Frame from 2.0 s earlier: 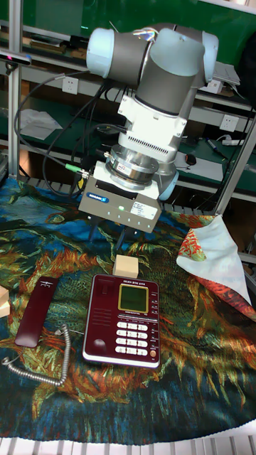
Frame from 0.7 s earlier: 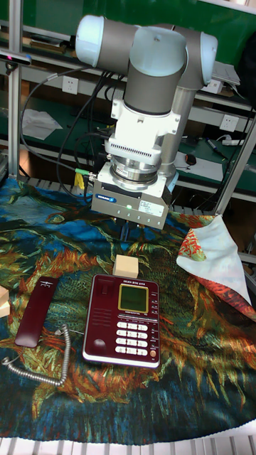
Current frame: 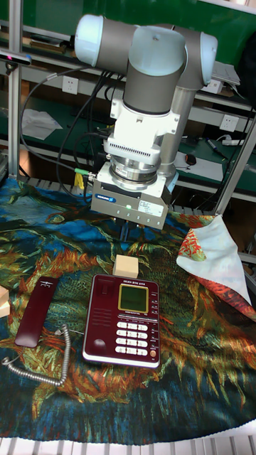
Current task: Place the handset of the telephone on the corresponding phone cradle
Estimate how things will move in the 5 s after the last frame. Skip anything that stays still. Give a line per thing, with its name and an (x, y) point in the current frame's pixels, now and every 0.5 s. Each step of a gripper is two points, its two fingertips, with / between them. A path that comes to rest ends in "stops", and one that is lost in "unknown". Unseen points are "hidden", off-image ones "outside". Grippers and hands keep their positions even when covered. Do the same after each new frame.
robot gripper: (121, 240)/(125, 241) (118, 241)/(122, 242) (115, 243)/(120, 244) (113, 244)/(118, 245) (112, 246)/(116, 247) (93, 248)/(98, 250) (75, 251)/(80, 252) (56, 253)/(62, 254) (44, 254)/(50, 255) (35, 255)/(40, 255) (35, 256)/(40, 257)

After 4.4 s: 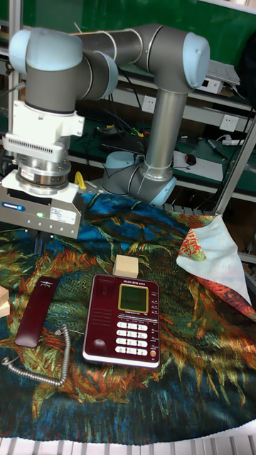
robot gripper: (35, 254)/(40, 255) (35, 256)/(40, 257) (34, 257)/(40, 258) (34, 258)/(39, 259) (36, 252)/(41, 253) (40, 254)/(45, 255) (42, 258)/(47, 260) (38, 272)/(47, 274) (35, 286)/(46, 289) (29, 295)/(50, 300) (24, 300)/(52, 306)

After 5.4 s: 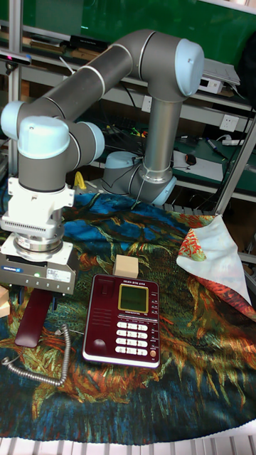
robot gripper: (20, 304)/(54, 310) (22, 303)/(56, 308) (22, 303)/(56, 308) (22, 303)/(55, 308) (21, 305)/(55, 310) (21, 306)/(54, 311) (21, 307)/(54, 312) (22, 307)/(54, 312) (21, 308)/(54, 314) (21, 310)/(53, 315) (23, 310)/(51, 316)

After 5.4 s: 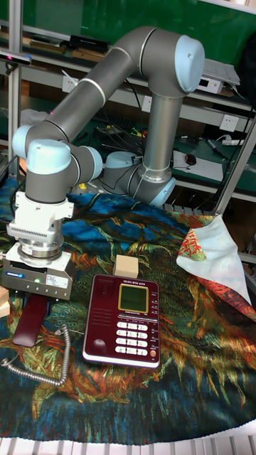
maroon telephone handset: (35, 312) (36, 311) (36, 311) (38, 310) (41, 308) (46, 304) (54, 300) (62, 295) (69, 295) (82, 294) (95, 293)
robot gripper: (24, 309)/(47, 315) (25, 309)/(48, 315) (26, 309)/(49, 315) (27, 308)/(51, 315) (30, 306)/(55, 313) (35, 303)/(60, 310) (42, 299)/(67, 305) (50, 294)/(75, 301) (57, 294)/(82, 301) (70, 294)/(95, 300) (83, 295)/(107, 300)

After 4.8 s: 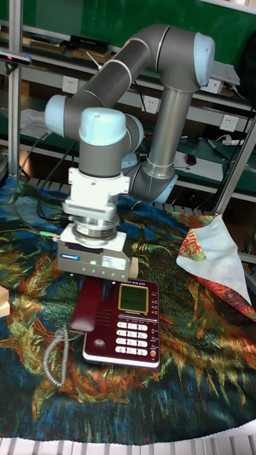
maroon telephone handset: (91, 293) (99, 294) (104, 296) (102, 301) (102, 305) (101, 307) (101, 309) (101, 310) (101, 312) (102, 313) (103, 313)
robot gripper: (79, 295)/(104, 299) (88, 296)/(112, 300) (92, 298)/(117, 301) (91, 302)/(115, 305) (90, 304)/(114, 308) (90, 307)/(114, 310) (90, 308)/(114, 311) (89, 309)/(114, 313) (89, 310)/(113, 314) (90, 311)/(115, 314) (92, 312)/(116, 315)

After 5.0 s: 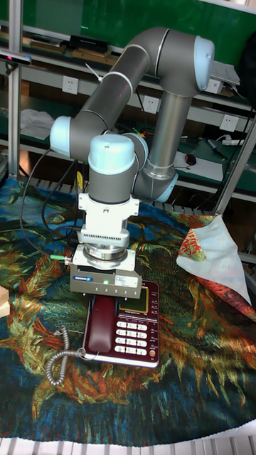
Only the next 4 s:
robot gripper: (92, 312)/(116, 315) (91, 312)/(115, 316) (89, 312)/(114, 316) (87, 311)/(116, 315) (84, 308)/(120, 313) (79, 305)/(119, 310) (70, 296)/(100, 301) (61, 287)/(81, 291) (56, 282)/(69, 285)

